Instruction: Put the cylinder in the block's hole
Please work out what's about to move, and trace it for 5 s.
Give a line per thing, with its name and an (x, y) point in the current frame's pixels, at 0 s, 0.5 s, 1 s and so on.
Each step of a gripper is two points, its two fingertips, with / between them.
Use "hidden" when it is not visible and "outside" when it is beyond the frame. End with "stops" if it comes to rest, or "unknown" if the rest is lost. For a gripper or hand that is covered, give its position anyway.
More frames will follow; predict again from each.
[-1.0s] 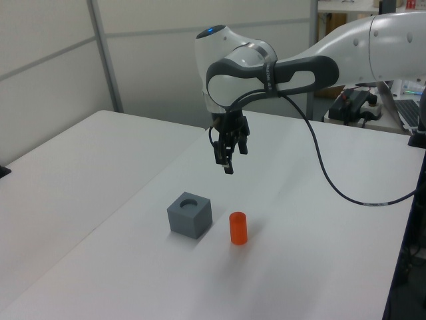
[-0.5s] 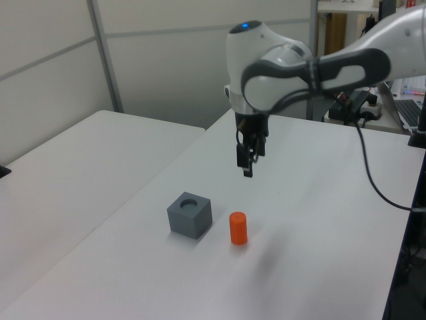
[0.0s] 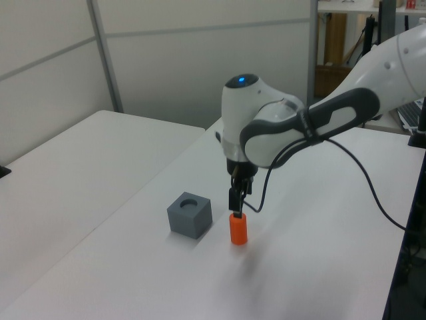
orange cylinder: (238, 228) (238, 228) (227, 220) (202, 188) (190, 186) (187, 191) (188, 194) (192, 197) stops
gripper: (247, 194)/(238, 216) (243, 213)/(235, 233) (235, 213)/(230, 225) (207, 172)/(198, 180) (198, 176)/(189, 184) (193, 179)/(183, 187) (193, 179)/(183, 187) (198, 185)/(189, 193) (206, 172)/(190, 186) (242, 154)/(227, 171) (243, 153)/(229, 172)

